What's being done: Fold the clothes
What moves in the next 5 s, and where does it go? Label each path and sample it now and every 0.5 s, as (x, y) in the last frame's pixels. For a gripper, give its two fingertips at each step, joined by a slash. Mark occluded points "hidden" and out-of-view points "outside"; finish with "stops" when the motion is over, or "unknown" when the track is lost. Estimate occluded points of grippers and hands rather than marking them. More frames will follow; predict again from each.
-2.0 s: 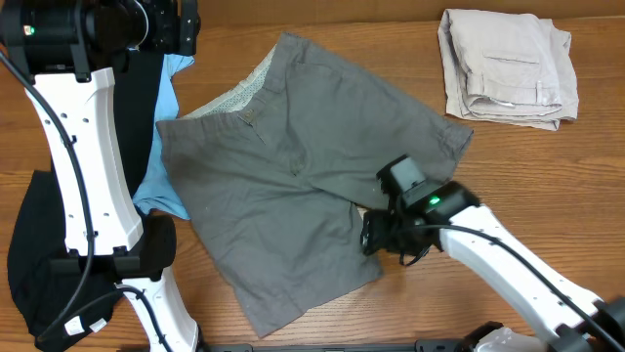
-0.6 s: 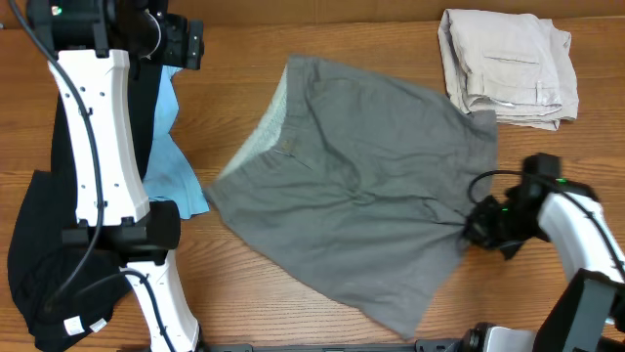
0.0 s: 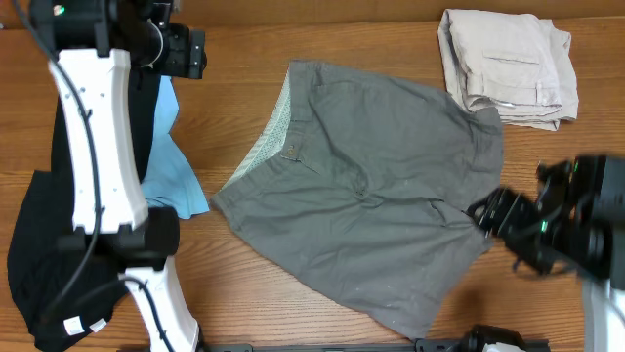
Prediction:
grey shorts: (374, 189) (374, 189) (374, 189) (374, 188) (375, 185) (375, 184) (373, 158) (353, 156) (343, 153) stops
robot's left gripper: (158, 59)/(206, 62) (190, 150)/(229, 143) (216, 201)/(240, 189) (228, 198)/(228, 198) (228, 187)/(229, 187) (228, 186)/(228, 186) (206, 140)/(206, 140) (181, 117)/(182, 117) (196, 83)/(197, 83) (223, 70)/(223, 70) (228, 48)/(271, 41)
robot's right gripper: (469, 216)/(502, 238) (439, 268)/(473, 292) (412, 283)/(442, 307) (406, 290)/(433, 311) (384, 323)/(411, 340) (385, 324)/(388, 326) (418, 288)/(418, 288) (446, 257)/(446, 257) (453, 197)/(453, 197) (444, 159)/(444, 159) (442, 137)/(471, 157)

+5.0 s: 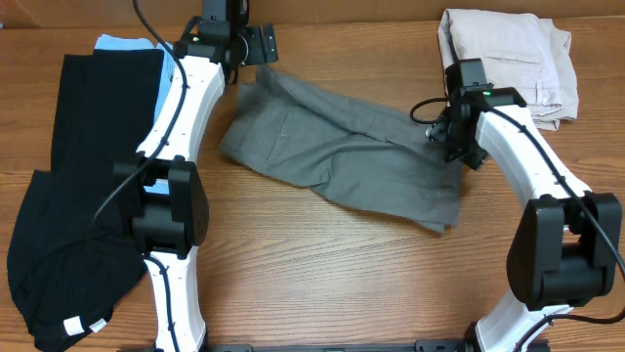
grey shorts: (345, 152) (345, 152) (345, 152) (346, 154) (345, 157) (341, 159) (337, 161) (333, 160) (329, 158) (332, 152) (337, 146)
robot's left gripper: (228, 48)/(271, 41) (217, 68)/(253, 68) (229, 53)/(270, 65) (259, 104)/(262, 105) (255, 131)/(255, 131) (208, 120)/(235, 120) (212, 142)/(239, 144) (223, 153)/(241, 155) (229, 146)/(230, 146) (209, 105)/(211, 105) (287, 106)/(288, 107)
robot's right gripper: (442, 137)/(471, 157) (426, 131)/(466, 150) (400, 134)/(440, 149) (392, 142)/(417, 150) (374, 159)/(391, 162) (403, 153)/(423, 163) (395, 140)/(417, 148) (396, 141)/(418, 148) (404, 156)/(404, 156) (399, 165)/(399, 165) (398, 165)/(398, 165)

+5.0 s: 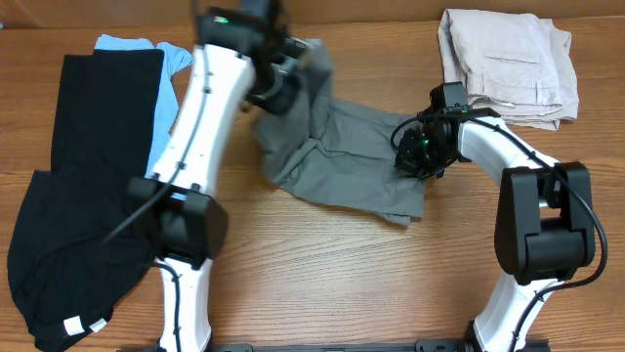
grey shorts: (337, 146) (347, 150) (357, 155) (362, 157) (360, 156) (367, 144) (413, 86) (459, 36) (510, 18) (510, 39) (513, 48)
robot's left gripper: (287, 106)/(288, 107) (355, 125)/(361, 128) (367, 135)/(407, 154) (293, 41)/(342, 50) (216, 44)/(265, 41) (214, 45)/(264, 42) (212, 43)/(262, 40) (206, 37)/(257, 35) (206, 36)/(257, 34) stops
robot's right gripper: (398, 165)/(398, 165) (396, 165)/(396, 165) (444, 118)/(447, 121) (416, 135)/(450, 154) (391, 158)/(430, 171) (387, 154)/(389, 154) (404, 104)/(405, 105) (499, 8)/(499, 10) outside (528, 46)/(525, 71) (565, 78)/(580, 120)

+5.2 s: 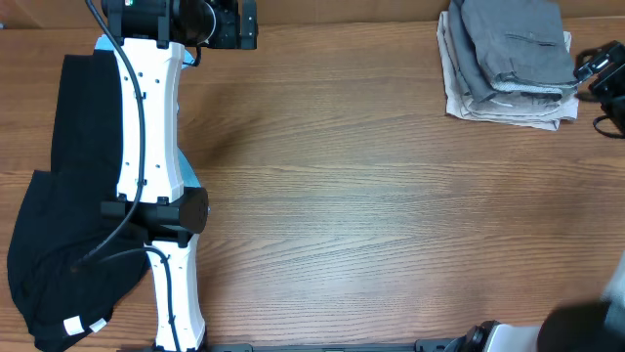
robot's left gripper: (205, 32)/(256, 30) (205, 32)/(256, 31) (205, 32)/(256, 31) (205, 33)/(256, 31) (205, 32)/(256, 31) (205, 33)/(256, 31) (205, 32)/(256, 31) (205, 32)/(256, 31) (210, 36)/(261, 35) (188, 115)/(246, 115) (145, 116)/(207, 119)
robot's right gripper: (576, 58)/(610, 93) (538, 84)/(587, 103) (513, 90)/(568, 99) (464, 170)/(517, 171) (445, 200)/(493, 200) stops

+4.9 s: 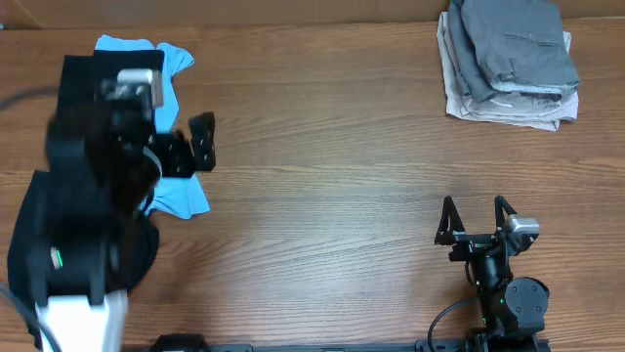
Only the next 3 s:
robot's left gripper: (151, 115)/(211, 116) (152, 176)/(210, 178) (149, 204)/(203, 200) (156, 209)/(207, 205) stops

